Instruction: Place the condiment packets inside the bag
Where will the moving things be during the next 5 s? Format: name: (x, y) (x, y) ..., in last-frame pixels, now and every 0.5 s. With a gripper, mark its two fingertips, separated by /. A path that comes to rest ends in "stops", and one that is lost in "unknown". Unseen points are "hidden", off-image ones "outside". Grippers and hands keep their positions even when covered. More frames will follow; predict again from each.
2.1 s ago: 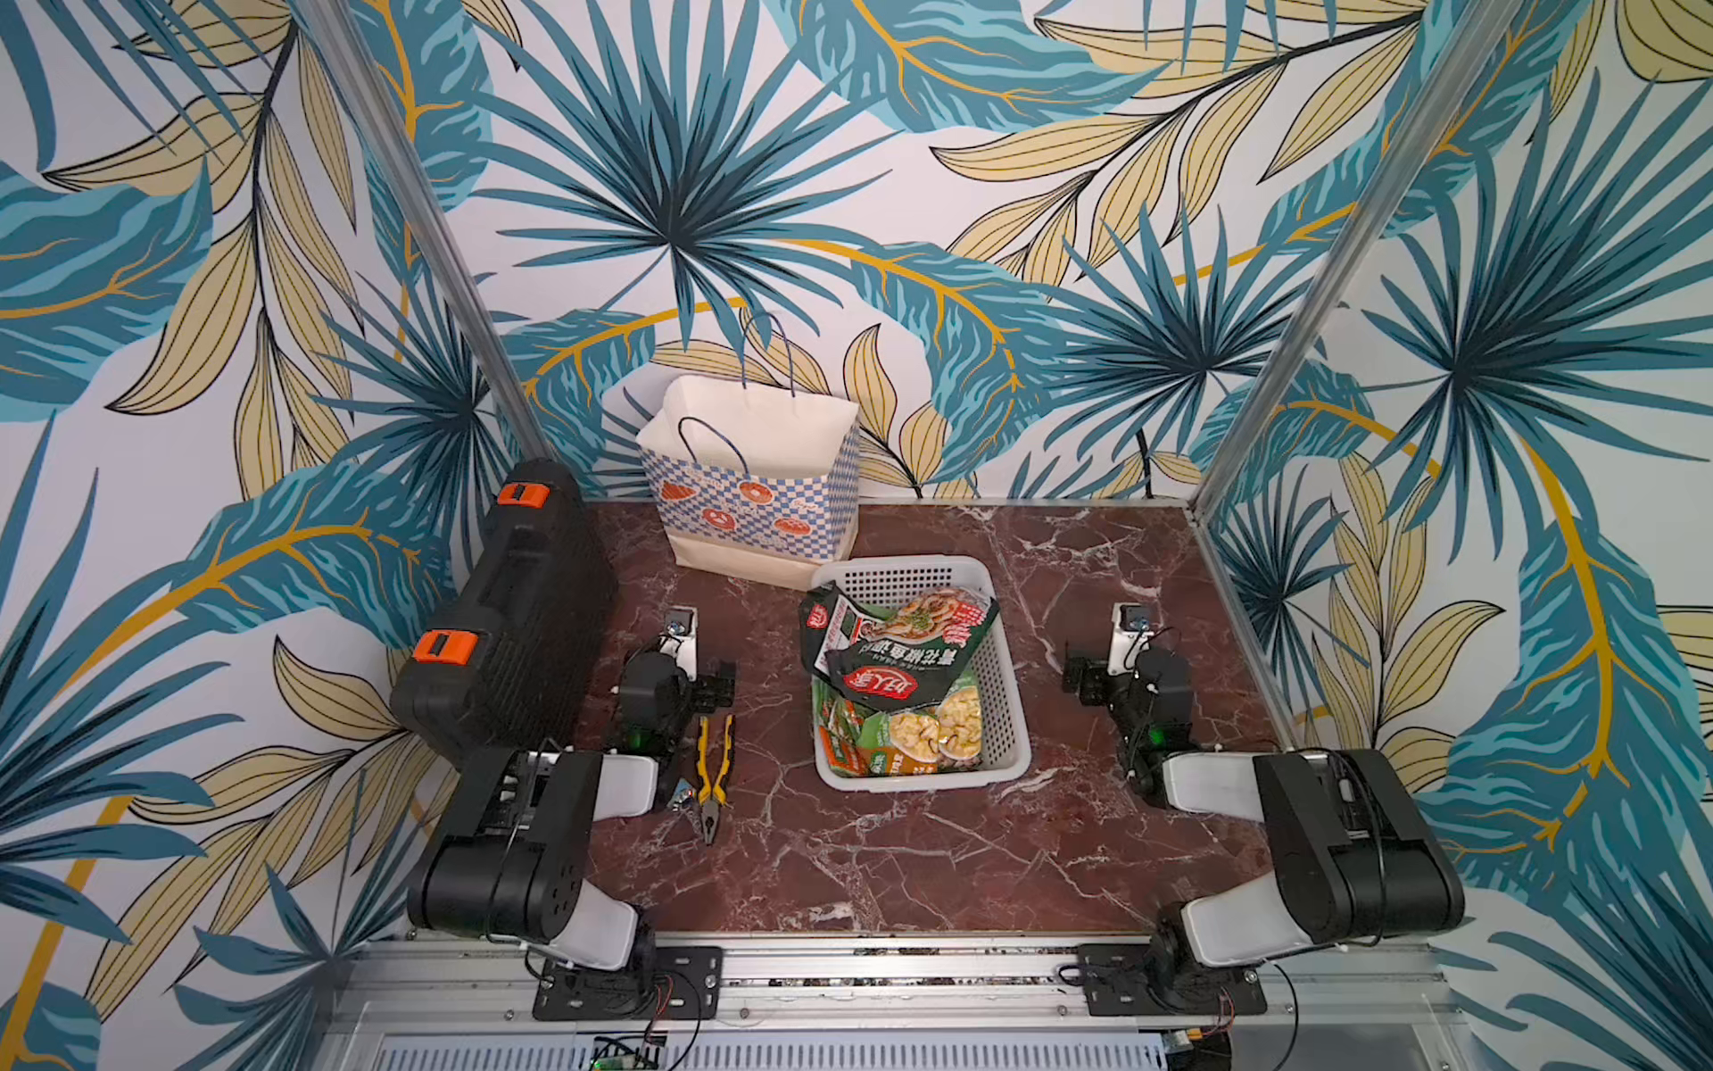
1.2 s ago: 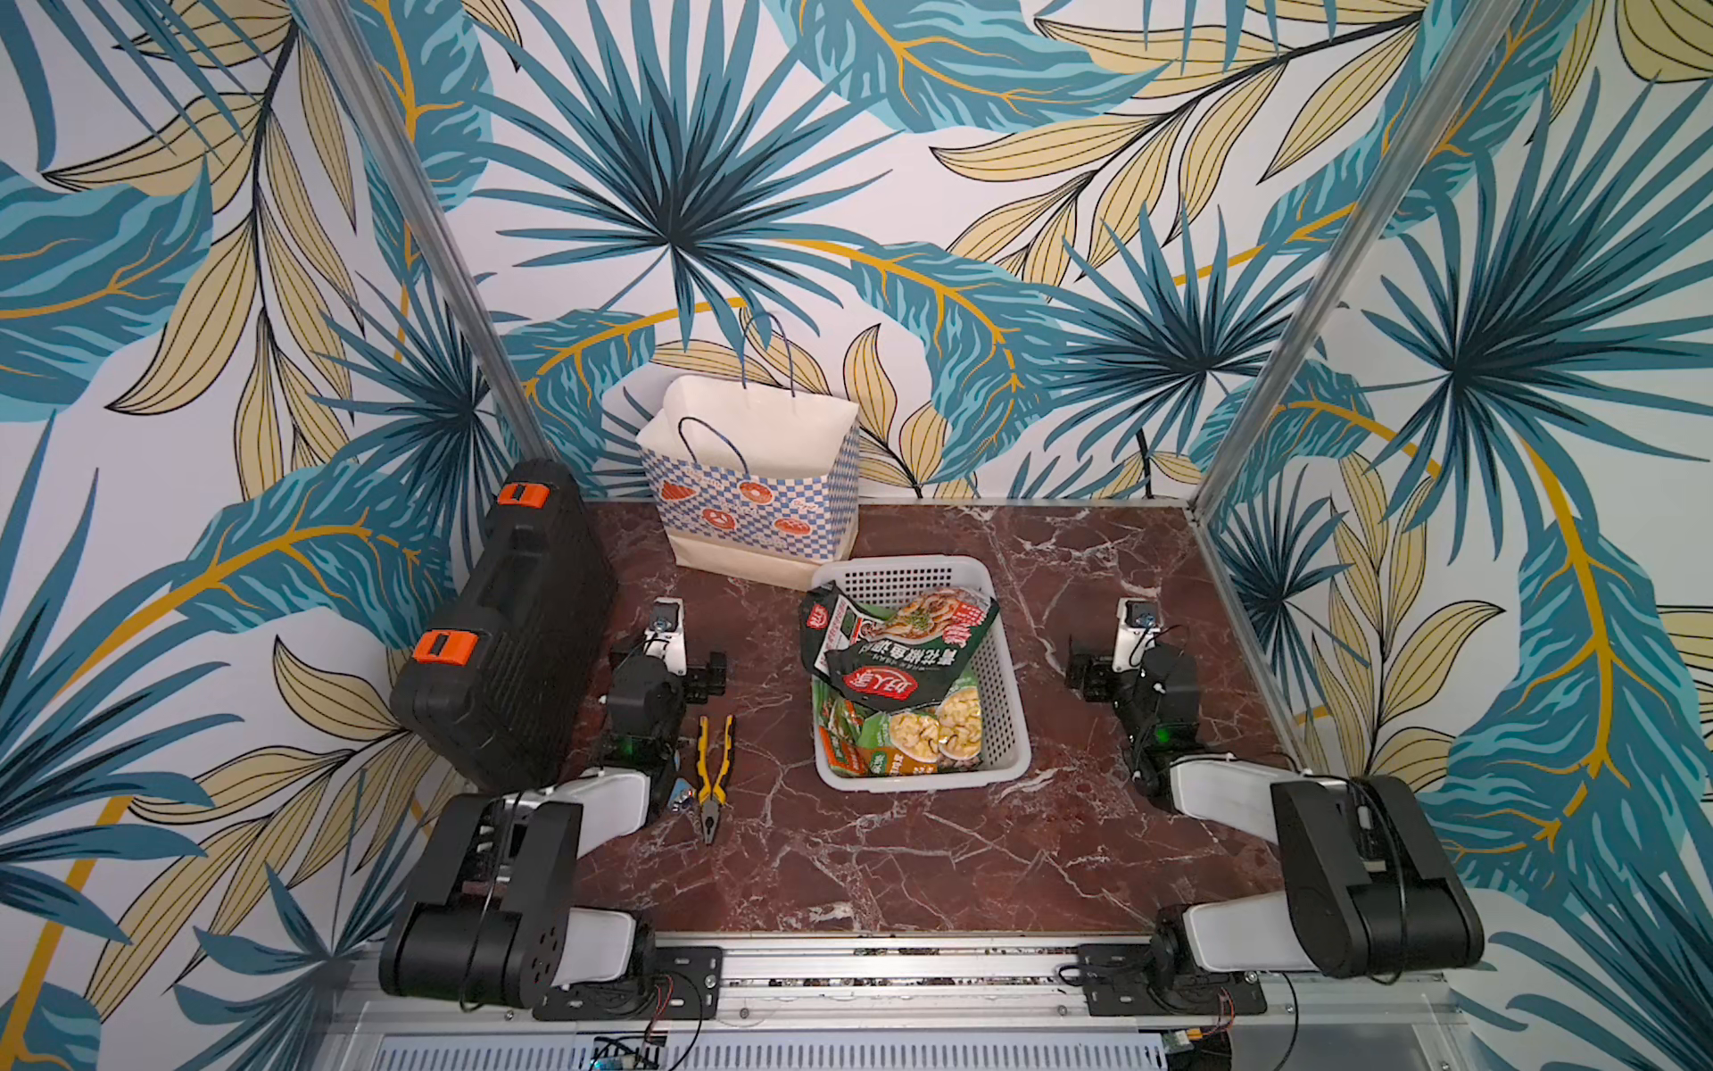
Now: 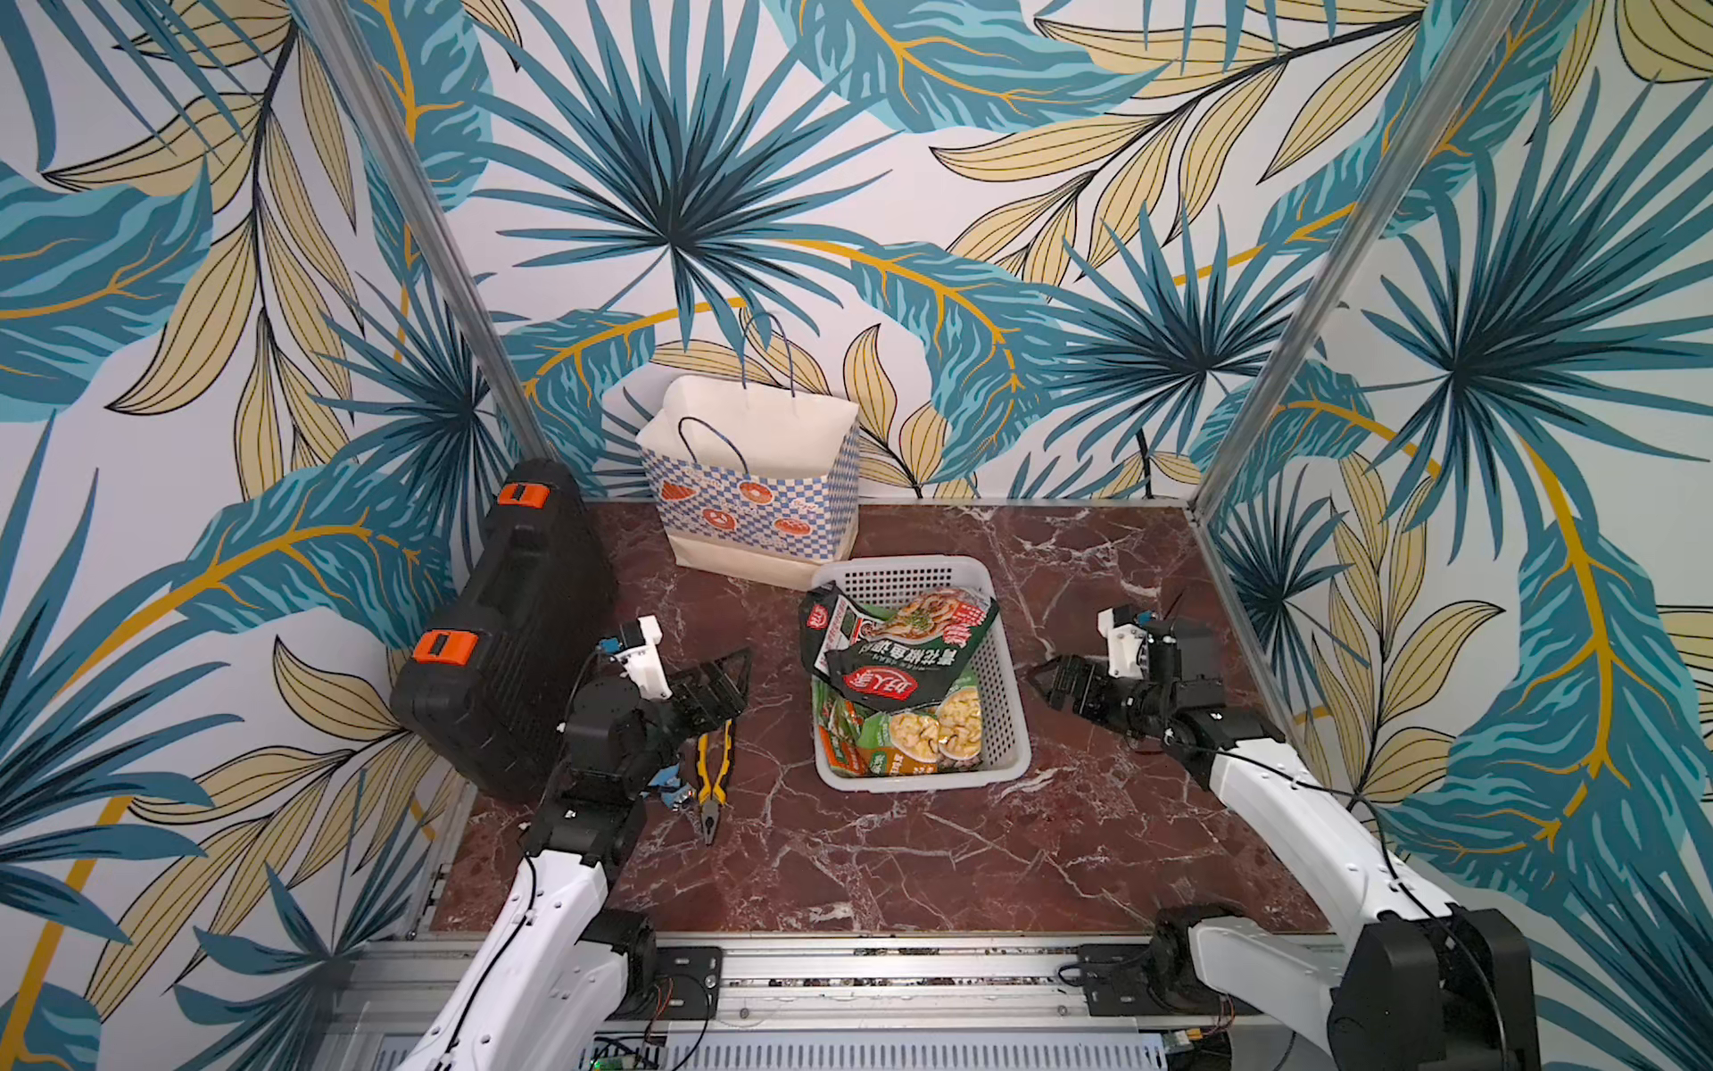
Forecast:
checkered paper bag: (757, 482) (757, 482) (757, 482) (757, 482) (757, 482) (766, 528) (775, 582) (773, 601) (784, 610) (788, 610) (813, 607)
white plastic basket: (918, 672) (918, 672) (964, 680) (1023, 692) (1042, 697) stops
dark green packet with red logo: (905, 651) (905, 651) (950, 656) (1007, 666) (1026, 671) stops
light green packet: (931, 723) (931, 723) (985, 731) (1043, 744) (1059, 751) stops
green and orange packet: (913, 723) (913, 723) (966, 734) (1028, 745) (1045, 749) stops
dark packet with white label: (867, 648) (867, 648) (910, 659) (973, 671) (993, 676) stops
green vegetable-print packet: (867, 704) (867, 704) (921, 712) (980, 718) (997, 720) stops
left gripper: (747, 653)/(744, 699) (781, 675)/(781, 715) (774, 621)/(781, 664) (765, 513)/(778, 554) (757, 472)/(766, 497) (759, 463)/(767, 496) (764, 483)/(769, 527) (765, 563)/(757, 597) (749, 581)/(741, 616) (747, 576)/(742, 610) (745, 540)/(743, 574)
right gripper: (1031, 667)/(1044, 702) (1006, 680)/(1009, 710) (1046, 683)/(1049, 702) (1108, 699)/(1109, 718) (1123, 707)/(1121, 726) (1122, 699)/(1120, 727) (1108, 676)/(1108, 715) (1046, 611)/(1047, 654) (877, 536)/(902, 564) (866, 541)/(884, 566) (906, 571)/(921, 601)

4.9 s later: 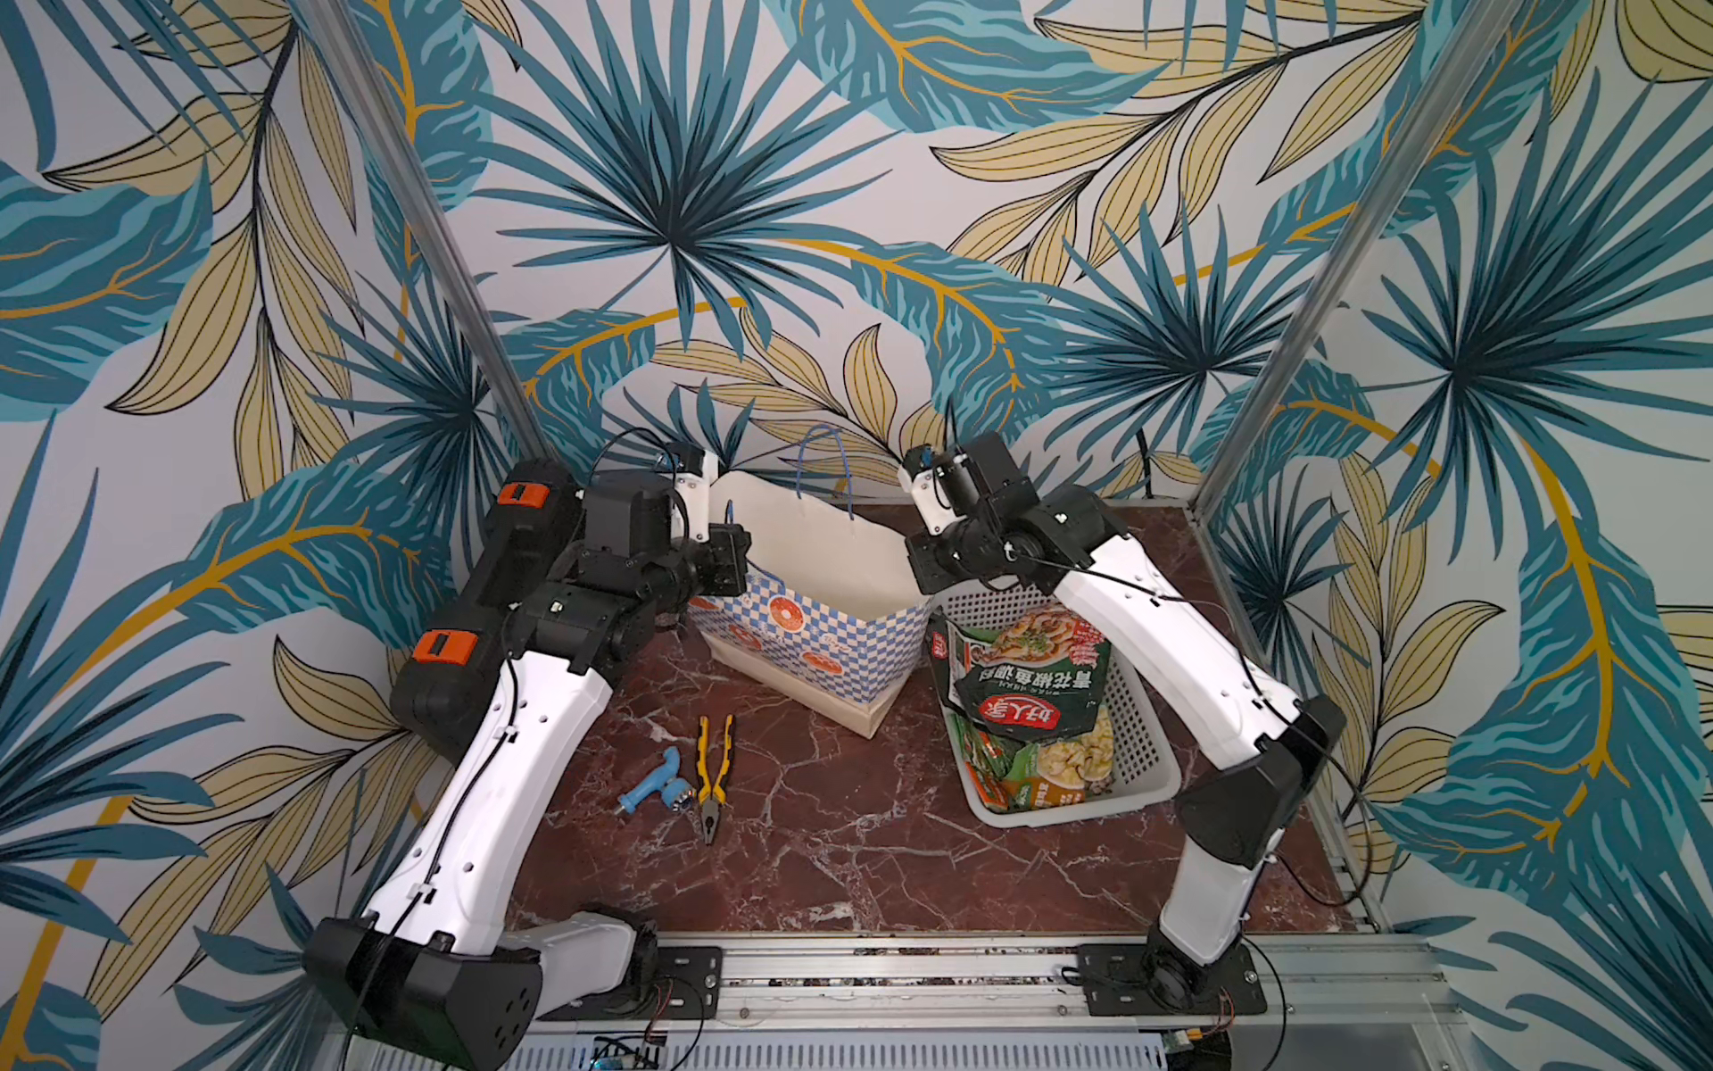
left gripper: (747, 541)/(744, 576) (736, 533)/(736, 565) (717, 578)/(721, 624) (697, 623)/(705, 682) (685, 651)/(696, 718) stops
right gripper: (910, 560)/(923, 589) (881, 643)/(905, 677) (948, 678)/(962, 712) (1014, 713)/(1020, 747) (1051, 732)/(1053, 764) (1043, 727)/(1050, 754) (1057, 701)/(1064, 724) (1076, 671)/(1082, 689) (1100, 683)/(1102, 699) (1067, 702)/(1070, 718) (1035, 683)/(1040, 699)

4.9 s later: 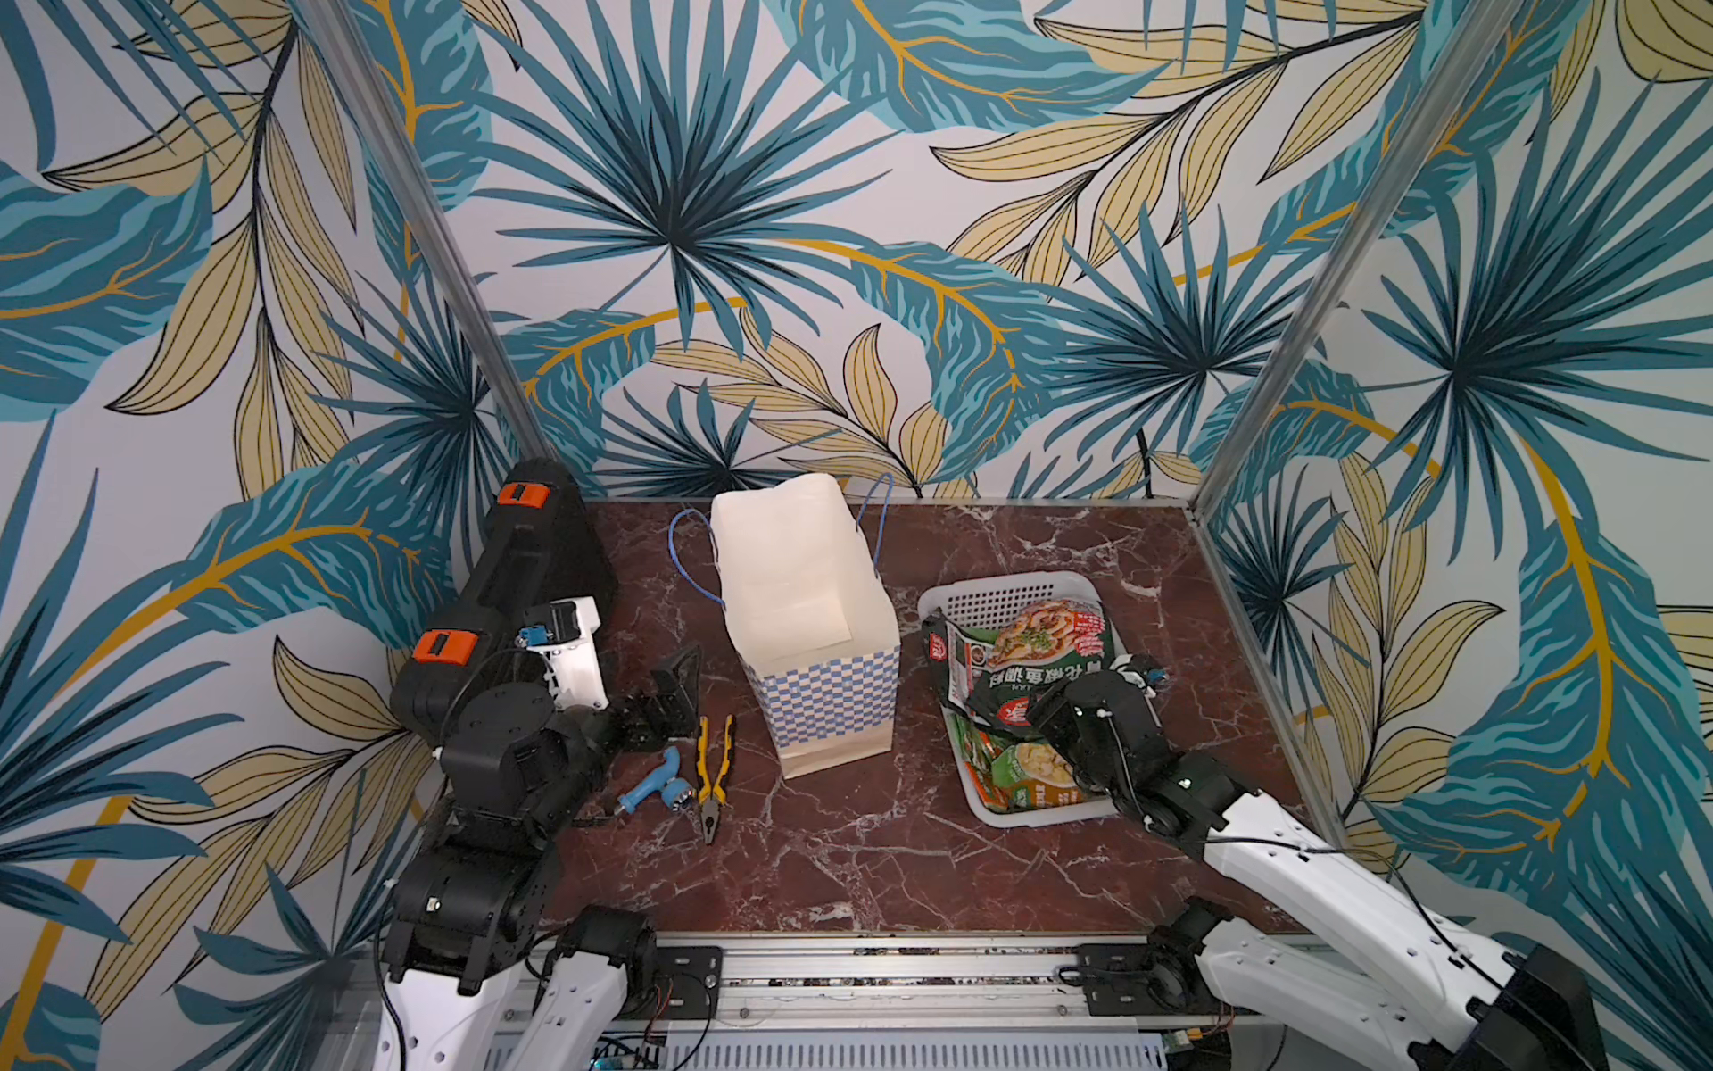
dark green packet with red logo: (1033, 667) (1050, 641) (1047, 578) (960, 519) (870, 517) (831, 538) (792, 558) (786, 583) (782, 609) stops
left gripper: (688, 651)/(699, 718) (688, 649)/(699, 718) (688, 648)/(699, 718) (688, 648)/(697, 718) (687, 647)/(696, 717) (686, 646)/(696, 716) (685, 645)/(696, 715) (684, 644)/(695, 714) (683, 643)/(693, 712) (704, 688)/(708, 750) (724, 718)/(721, 774)
right gripper: (1031, 702)/(1036, 718) (1047, 632)/(1052, 648) (1066, 547)/(1070, 564) (993, 469)/(994, 489) (897, 454)/(897, 475) (851, 478)/(853, 498) (806, 502)/(809, 521) (828, 516)/(846, 542) (855, 529)/(888, 564) (951, 629)/(974, 673) (1012, 691)/(1016, 735)

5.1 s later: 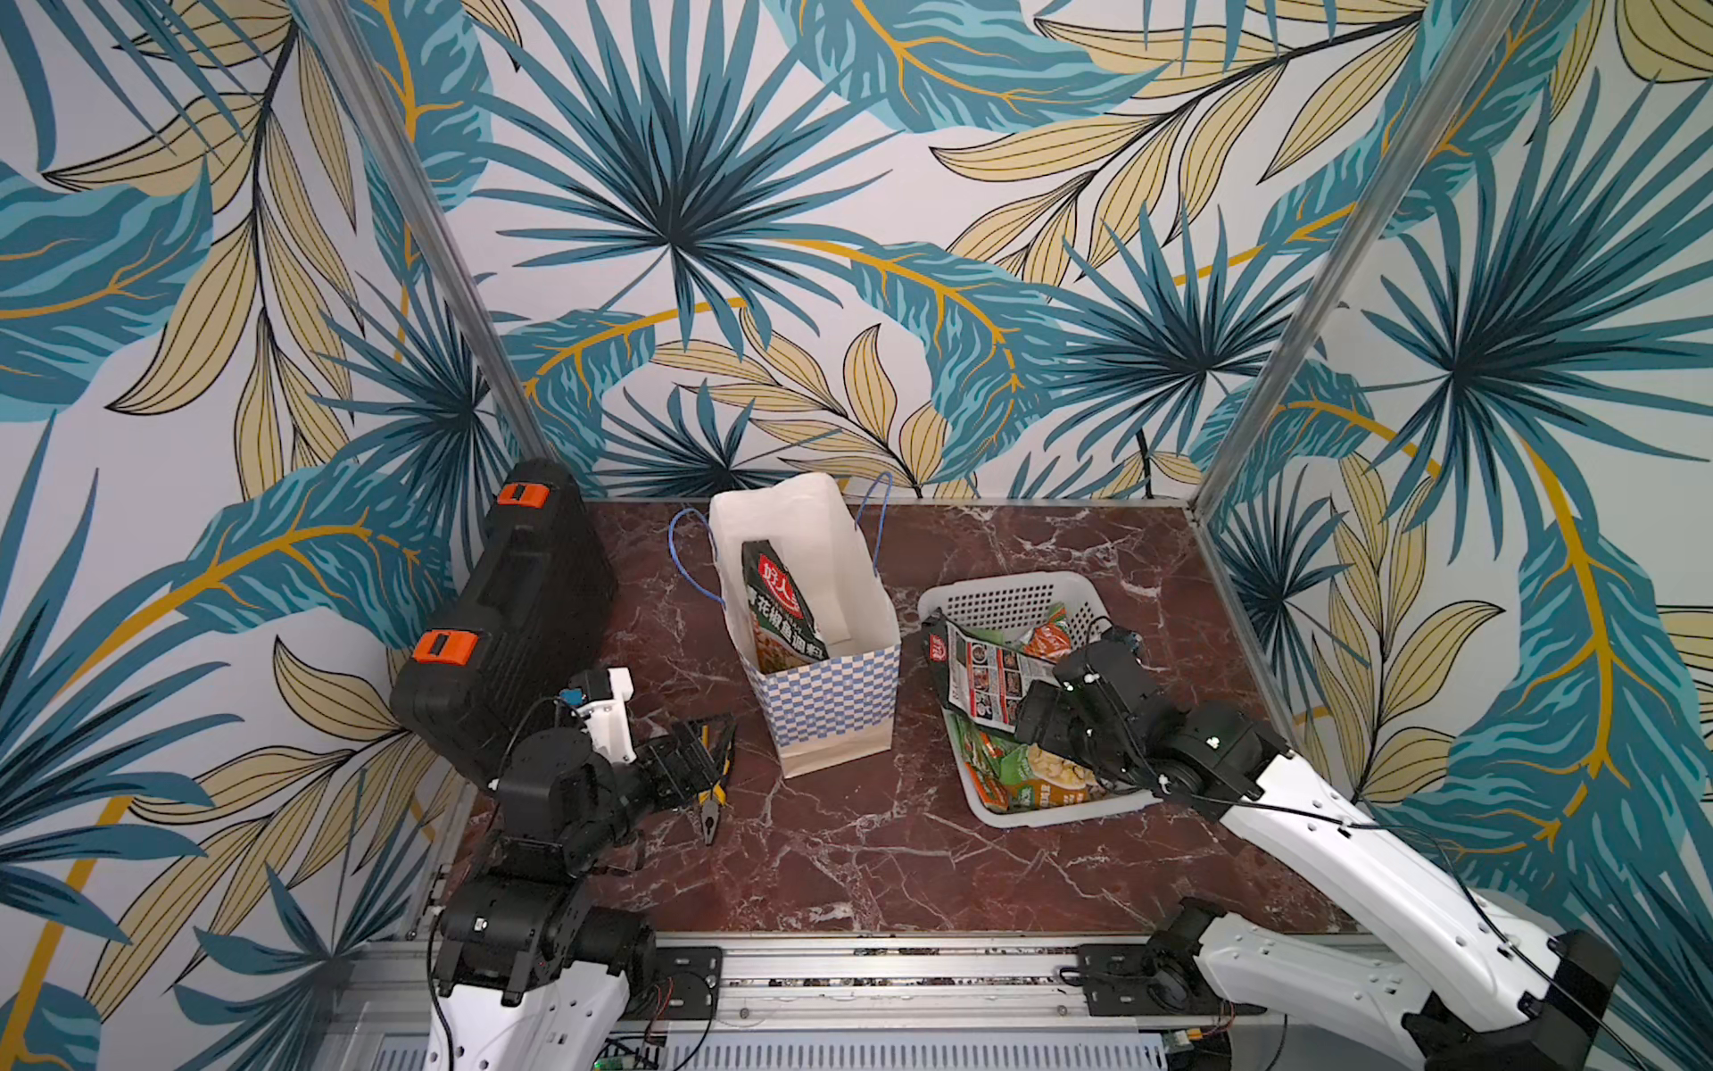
light green packet: (1063, 752) (1063, 752) (1067, 748) (1088, 725) (1060, 635) (926, 546) (856, 534) hidden hidden hidden hidden
left gripper: (728, 718)/(723, 774) (727, 714)/(727, 767) (723, 677)/(726, 731) (723, 677)/(728, 733) (721, 682)/(726, 740) (723, 680)/(728, 742) (727, 680)/(732, 737) (730, 680)/(733, 738) (728, 687)/(733, 750) stops
right gripper: (1020, 696)/(1020, 739) (1012, 704)/(1012, 742) (1013, 695)/(1023, 723) (1061, 705)/(1067, 723) (1075, 632)/(1080, 650) (950, 539)/(955, 555) (858, 531)/(865, 553) (835, 530)/(856, 567) (890, 581)/(916, 627) (956, 678)/(980, 725) (998, 683)/(1006, 734)

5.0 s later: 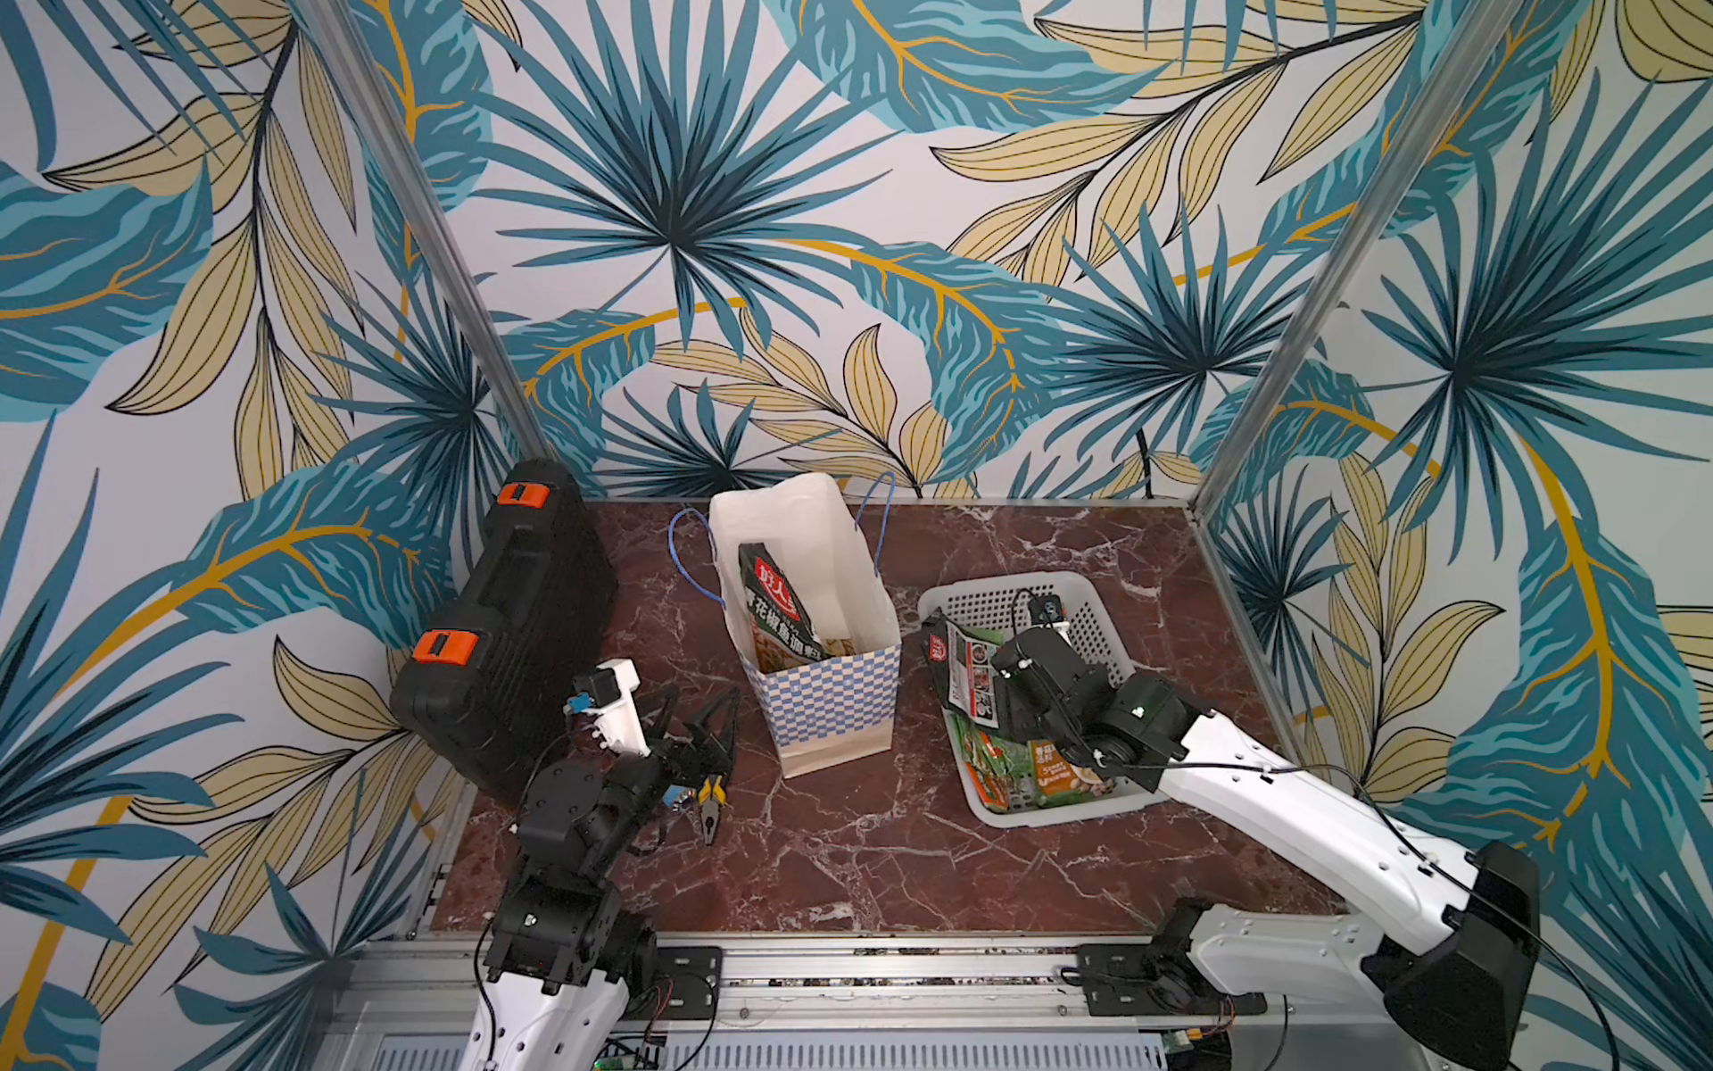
green and orange packet: (1055, 750) (1055, 750) (1055, 744) (1092, 689) (987, 595) (851, 562) (787, 581) hidden hidden hidden hidden
left gripper: (731, 691)/(731, 760) (736, 691)/(733, 755) (739, 691)/(736, 755) (735, 691)/(736, 756) (730, 693)/(733, 758) (725, 693)/(731, 761) (722, 694)/(730, 763) (721, 695)/(729, 765) (722, 694)/(731, 761) (754, 682)/(748, 750) (922, 689)/(888, 766)
right gripper: (998, 683)/(1006, 734) (942, 661)/(958, 707) (969, 675)/(980, 699) (1065, 662)/(1070, 683) (1022, 578)/(1028, 596) (884, 523)/(890, 539) (803, 534)/(812, 553) (803, 570)/(830, 602) (877, 624)/(912, 669) (1001, 682)/(1018, 735) (1080, 698)/(1081, 749)

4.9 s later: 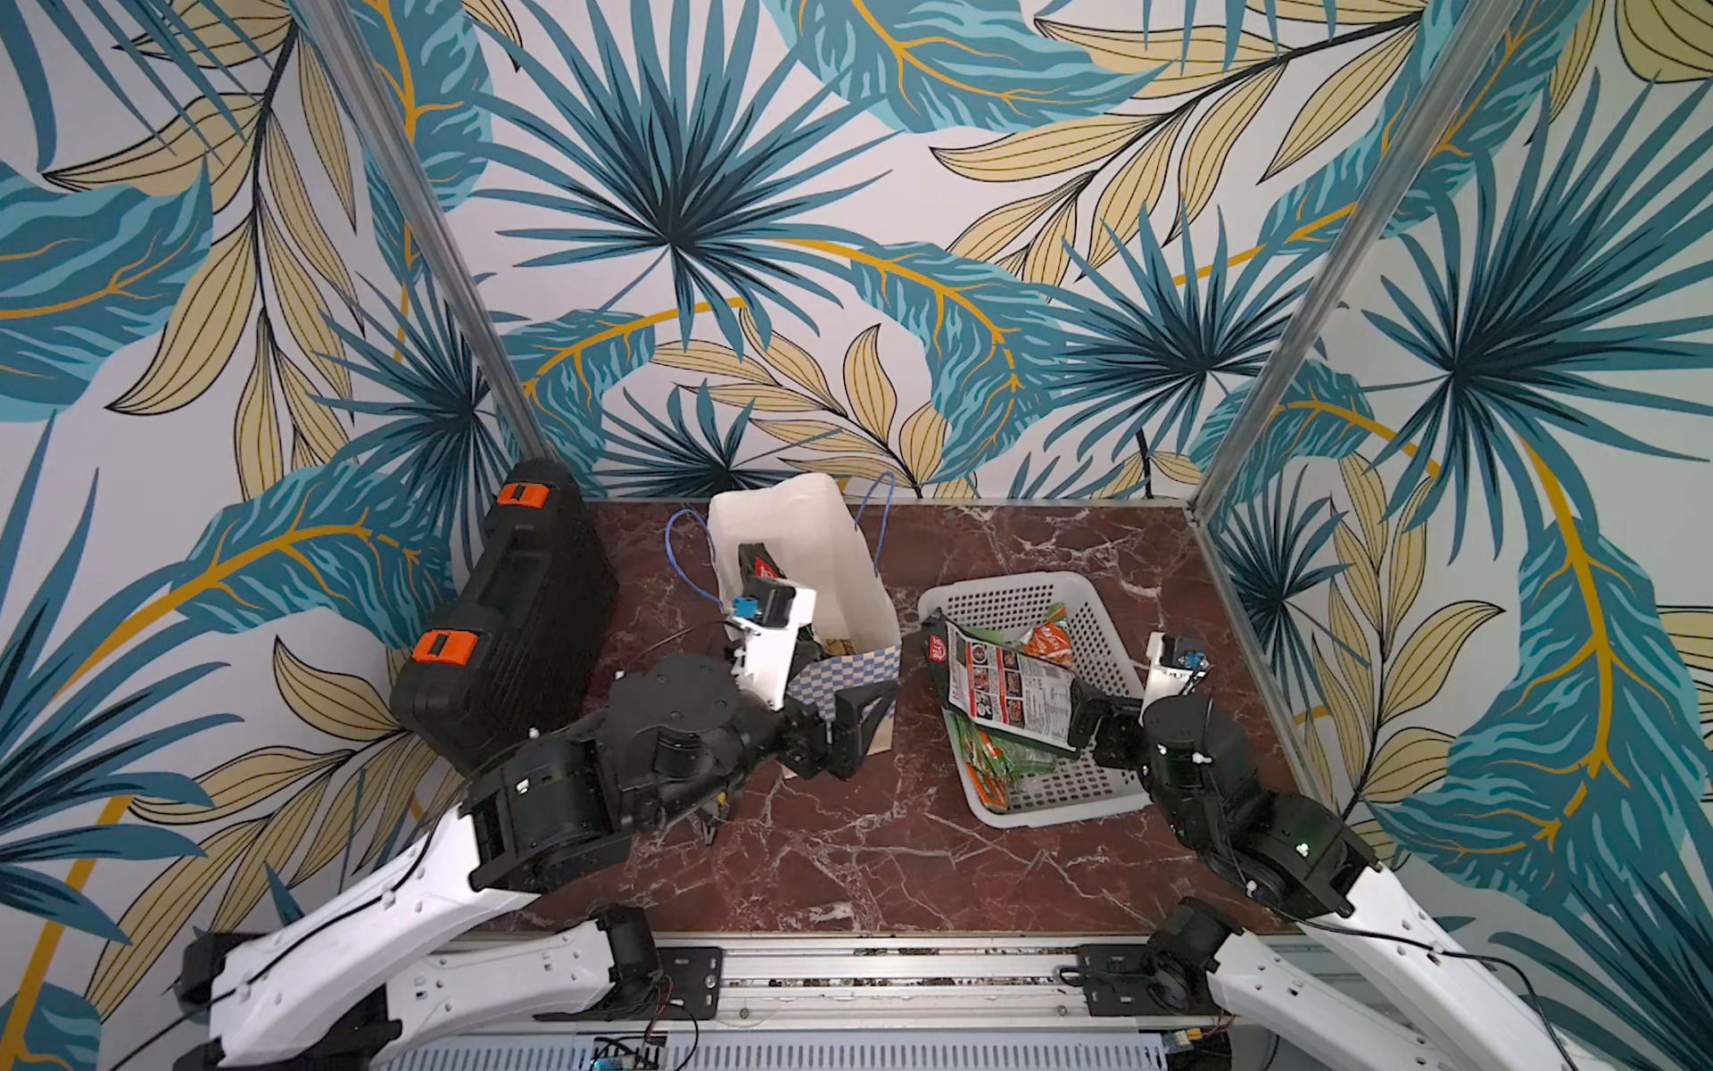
dark packet with white label: (1006, 685) (1006, 685) (1006, 685) (1006, 685) (1009, 688) (1009, 688) (1010, 688) (1012, 684) (1025, 653) (1045, 567) (873, 450)
left gripper: (891, 691)/(856, 768) (1021, 677)/(990, 748) (1034, 666)/(1008, 723) (1047, 655)/(1025, 697) (1054, 663)/(1028, 700) (1045, 666)/(1023, 699) (1038, 672)/(1021, 699) (1038, 671)/(1028, 687) (1077, 650)/(1067, 666) (1081, 558)/(1071, 575) (886, 466)/(881, 485)
right gripper: (1073, 696)/(1076, 747) (1108, 705)/(1103, 755) (1124, 706)/(1114, 754) stops

